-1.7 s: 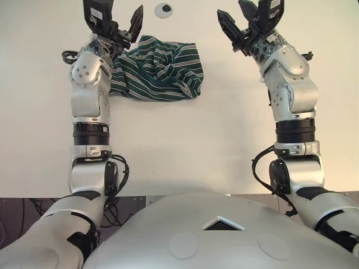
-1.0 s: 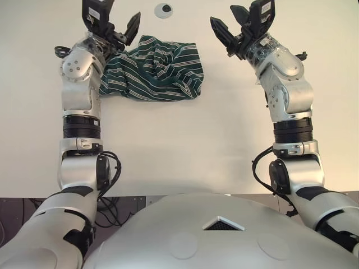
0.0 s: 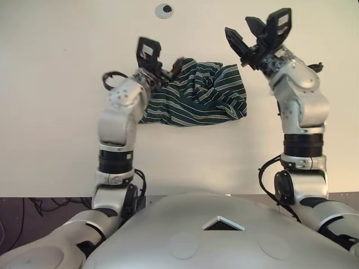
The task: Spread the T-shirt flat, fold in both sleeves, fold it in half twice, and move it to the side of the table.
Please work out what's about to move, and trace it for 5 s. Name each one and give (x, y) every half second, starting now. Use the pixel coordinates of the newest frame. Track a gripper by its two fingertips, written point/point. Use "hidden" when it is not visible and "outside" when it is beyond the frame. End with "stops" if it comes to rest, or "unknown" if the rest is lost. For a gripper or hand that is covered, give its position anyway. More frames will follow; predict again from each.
green striped T-shirt: (187, 95) (187, 95) (187, 95) (187, 95) (187, 95) (187, 95) (185, 86) (183, 47) (175, 12) (178, 6) (186, 15)
left gripper: (158, 53)/(183, 58) (161, 63)/(180, 72) (165, 72)/(177, 87) (167, 79)/(174, 98) (165, 78)/(170, 96) (165, 86)/(167, 95) (168, 83)/(169, 87) outside outside outside (134, 1)/(135, 4)
right gripper: (246, 17)/(225, 27) (237, 46)/(222, 55) (228, 75)/(219, 84) (222, 99)/(217, 107) (223, 105)/(220, 108) (222, 106)/(219, 108) (217, 103)/(215, 105) outside outside outside (254, 1)/(251, 6)

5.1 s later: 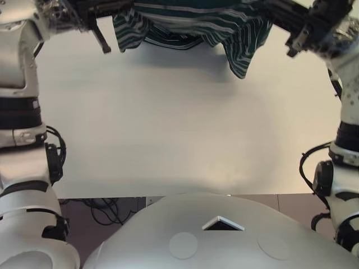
green striped T-shirt: (188, 17) (187, 124) (194, 78) (188, 43) (182, 8) (182, 7) (187, 13) (187, 52) (187, 100) (186, 118) (187, 116)
left gripper: (134, 1)/(135, 4) (144, 164)/(144, 168) (142, 40)/(142, 44) outside outside outside outside outside (131, 58)/(136, 72) (133, 56)/(137, 68) (136, 53)/(140, 61)
right gripper: (254, 1)/(251, 6) (231, 160)/(231, 164) (249, 24)/(247, 27) outside outside outside outside outside (280, 31)/(270, 39) (272, 34)/(263, 41) (257, 39)/(250, 44)

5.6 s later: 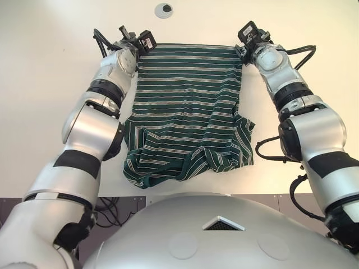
green striped T-shirt: (187, 113) (187, 113) (187, 106) (188, 93) (188, 85) (189, 86) (190, 91) (190, 95) (191, 99) stops
left gripper: (140, 49)/(143, 53) (139, 19)/(149, 26) (142, 49)/(154, 56) (145, 38)/(156, 46) (149, 60)/(156, 69) (152, 119)/(155, 129) (148, 131)/(150, 142) (145, 143)/(145, 154) (135, 133)/(137, 143) (119, 100)/(124, 107) (120, 100)/(123, 103)
right gripper: (240, 46)/(236, 48) (242, 35)/(228, 44) (230, 59)/(218, 70) (235, 38)/(221, 51) (236, 53)/(224, 69) (231, 114)/(226, 126) (235, 132)/(232, 131) (239, 149)/(238, 137) (250, 139)/(246, 132) (266, 98)/(254, 117) (253, 102)/(244, 123)

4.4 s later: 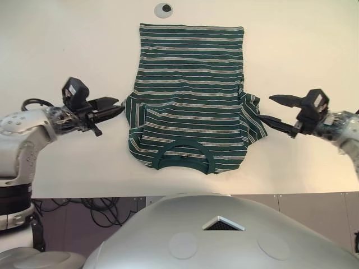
green striped T-shirt: (192, 100) (190, 100) (184, 100) (187, 102) (192, 103) (193, 102) (191, 98) (190, 93) stops
left gripper: (119, 100)/(125, 108) (120, 100)/(123, 104) (110, 102)/(112, 104) (106, 97)/(111, 104) (121, 56)/(131, 66) (150, 54)/(165, 62) (120, 42)/(139, 48) (91, 29)/(113, 35) (84, 30)/(106, 35) (83, 35)/(105, 39) (83, 74)/(99, 73)
right gripper: (269, 98)/(256, 115) (256, 102)/(246, 122) (253, 102)/(243, 122) (264, 101)/(253, 120) (253, 67)/(238, 82) (234, 61)/(218, 72) (267, 77)/(248, 82) (301, 92)/(279, 93) (294, 106)/(276, 104) (276, 107)/(269, 109) (271, 98)/(267, 98)

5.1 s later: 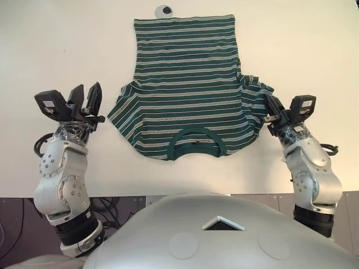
left gripper: (82, 84)/(98, 82) (91, 88)/(107, 88) (101, 99)/(115, 99) (104, 116)/(114, 114) (111, 116)/(117, 114) (125, 116)/(129, 115) (149, 116)/(153, 118) (149, 112)/(156, 119) (135, 122)/(143, 131) (129, 144)/(135, 150) (133, 148)/(137, 152)
right gripper: (270, 96)/(266, 95) (232, 110)/(227, 112) (231, 106)/(223, 115) (265, 61)/(253, 66) (260, 62)/(248, 67) (255, 65)/(243, 70) (248, 74)/(237, 78) (257, 98)/(243, 104) (264, 126)/(251, 133) (255, 138)/(248, 142) (251, 141)/(247, 144)

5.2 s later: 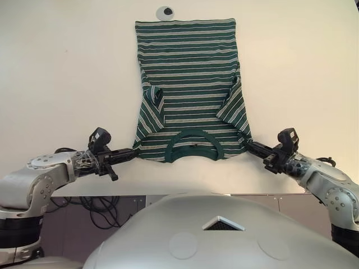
green striped T-shirt: (191, 92) (189, 109) (191, 90) (190, 68) (189, 64) (188, 65) (188, 64) (188, 66) (187, 81) (186, 111) (187, 110)
left gripper: (135, 150)/(138, 152) (131, 161)/(132, 164) (139, 94)/(139, 98) (144, 31)/(144, 35) (144, 27)/(144, 33) (140, 26)/(141, 32) (136, 25)/(143, 35) (138, 58)/(150, 75) (140, 106)/(147, 120) (143, 132)/(147, 147) (157, 104)/(162, 119)
right gripper: (248, 142)/(246, 146) (248, 161)/(248, 165) (248, 90)/(248, 94) (241, 33)/(240, 37) (237, 30)/(236, 33) (240, 27)/(238, 30) (237, 34)/(232, 38) (224, 66)/(218, 74) (228, 97)/(224, 104) (233, 116)/(228, 124) (242, 86)/(234, 94)

